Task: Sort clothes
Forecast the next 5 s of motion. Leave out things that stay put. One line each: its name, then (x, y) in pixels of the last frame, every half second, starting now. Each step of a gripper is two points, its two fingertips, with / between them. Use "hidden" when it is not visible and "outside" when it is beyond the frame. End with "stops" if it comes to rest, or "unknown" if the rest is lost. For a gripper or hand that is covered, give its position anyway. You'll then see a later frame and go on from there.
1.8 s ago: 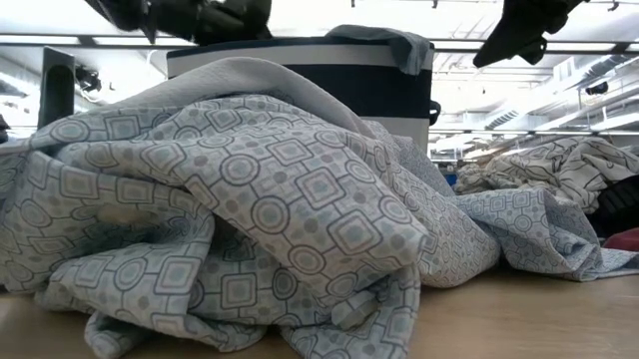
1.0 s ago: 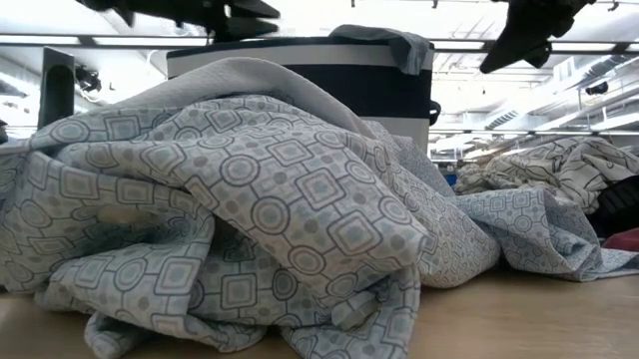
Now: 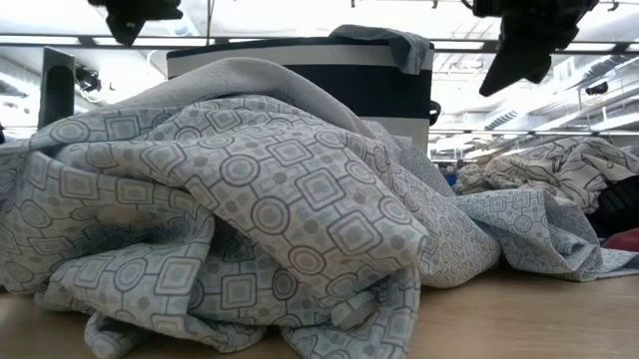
black garment: hidden hidden hidden hidden hidden hidden hidden hidden (172, 73) (223, 51) (274, 29)
robot's left gripper: (183, 18)/(181, 8) (176, 50)/(175, 41) (138, 67)/(144, 62) (127, 122)/(136, 120) (146, 162)/(155, 161) (151, 206)/(158, 207) (135, 216)/(135, 216) (143, 115)/(143, 115) (180, 9)/(180, 9) outside outside
robot's right gripper: (484, 96)/(484, 96) (480, 113)/(480, 113) (470, 109)/(470, 109) (448, 91)/(448, 91) (440, 90)/(440, 90) (440, 90)/(440, 90) (440, 90)/(440, 90) (437, 90)/(438, 90) stops

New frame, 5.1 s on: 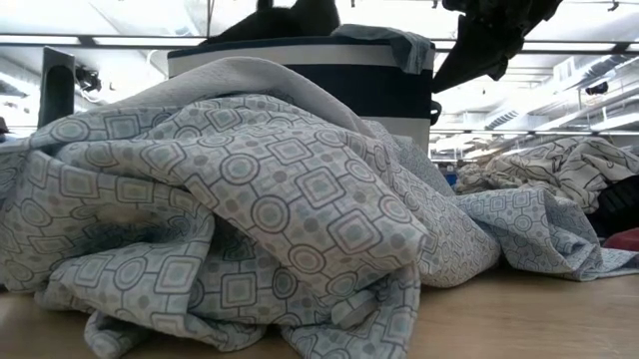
gray garment: (389, 45) (385, 38) (382, 34) (382, 36) (382, 36) (382, 36) (387, 37) (385, 32) hidden hidden hidden
robot's left gripper: outside outside (286, 83)/(288, 81) (283, 97)/(289, 90) (251, 41)/(256, 34) (188, 39)/(190, 28) (168, 76)/(167, 66) (168, 86)/(165, 76) (172, 88)/(168, 77) (172, 83)/(167, 71) (169, 101)/(163, 89)
robot's right gripper: (433, 91)/(433, 91) (433, 90)/(433, 91) (433, 91)/(433, 91) (433, 91)/(433, 91) (435, 90)/(435, 90) (448, 96)/(448, 97) (449, 96)/(449, 96) (417, 66)/(417, 67) (371, 25)/(371, 25) (317, 124)/(317, 124) (316, 115)/(316, 115)

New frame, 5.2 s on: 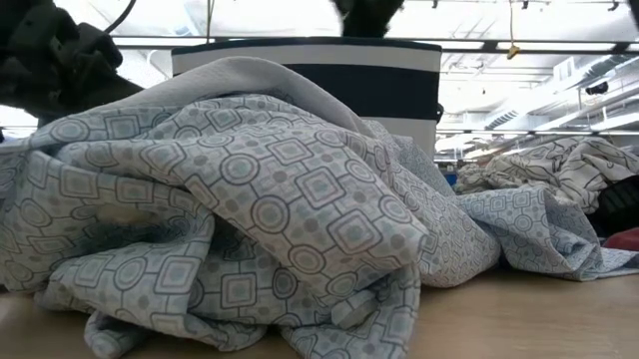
cream cloth with dark lines: (551, 179) (551, 179) (551, 179) (551, 179) (551, 179) (552, 181) (550, 179) (521, 144) (451, 81) (366, 49) (283, 45)
robot's left gripper: (168, 113)/(163, 103) (167, 117)/(162, 108) (167, 117)/(161, 109) (167, 117)/(161, 109) (168, 117)/(162, 109) (168, 117)/(162, 110) (166, 127)/(160, 120) (164, 134)/(158, 128) stops
robot's right gripper: (338, 64)/(338, 64) outside (544, 54)/(544, 55) (560, 111)/(564, 113) (542, 126)/(555, 128) (536, 167)/(548, 164) (539, 178)/(539, 178) (481, 58)/(481, 59) outside outside outside

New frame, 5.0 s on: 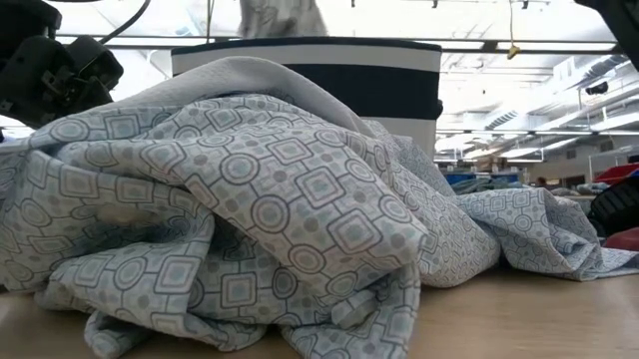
cream cloth with dark lines: (283, 45) (290, 68) hidden hidden hidden hidden hidden hidden hidden hidden hidden
green dotted garment: (504, 204) (504, 204) (504, 204) (504, 204) (504, 204) (504, 204) (504, 204) (505, 204) (511, 201) (508, 158) (504, 115)
robot's right gripper: outside (313, 27)/(313, 27) (311, 99)/(311, 99) (329, 153)/(334, 156) (332, 76)/(342, 85) (418, 29)/(426, 35) (495, 121)/(507, 122) (491, 201)/(512, 201) (519, 199)/(521, 199) (520, 64)/(521, 64) outside

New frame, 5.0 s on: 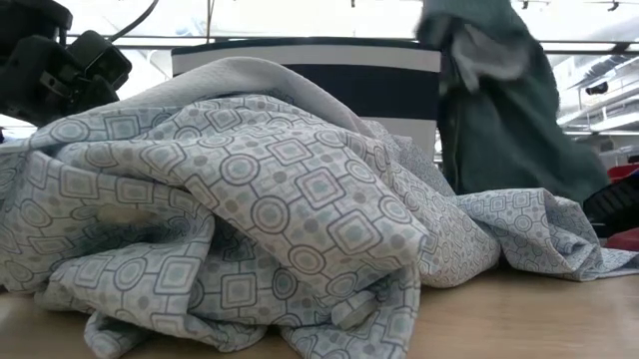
navy and white striped basket: (306, 138) (301, 138) (296, 138) (295, 138) (296, 138) (296, 138) (296, 138) (296, 138) (296, 138) (293, 138) (288, 138)
green dotted garment: (504, 115) (441, 78) (377, 42) (361, 42) (388, 57) (396, 60) (399, 60) (401, 60) (401, 60) (401, 61) hidden
robot's right gripper: outside outside outside outside (299, 17)/(300, 18) (291, 119)/(295, 120) (282, 150)/(296, 156) (326, 44)/(339, 58) (352, 77)/(363, 85) (348, 173)/(359, 174) (331, 217)/(342, 215)

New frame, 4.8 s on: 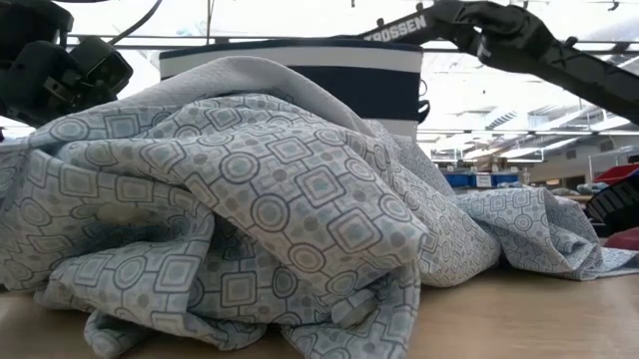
light blue geometric print cloth: (265, 214) (265, 214) (265, 214) (265, 214) (265, 214) (260, 214) (253, 214) (256, 205) (275, 144) (288, 46) (300, 2)
robot's right gripper: (335, 221)/(346, 219) (321, 149)/(333, 153) (327, 27)/(337, 38) outside outside/(383, 19) (333, 114)/(343, 124) (298, 243)/(320, 233) (294, 142)/(295, 142) outside outside outside

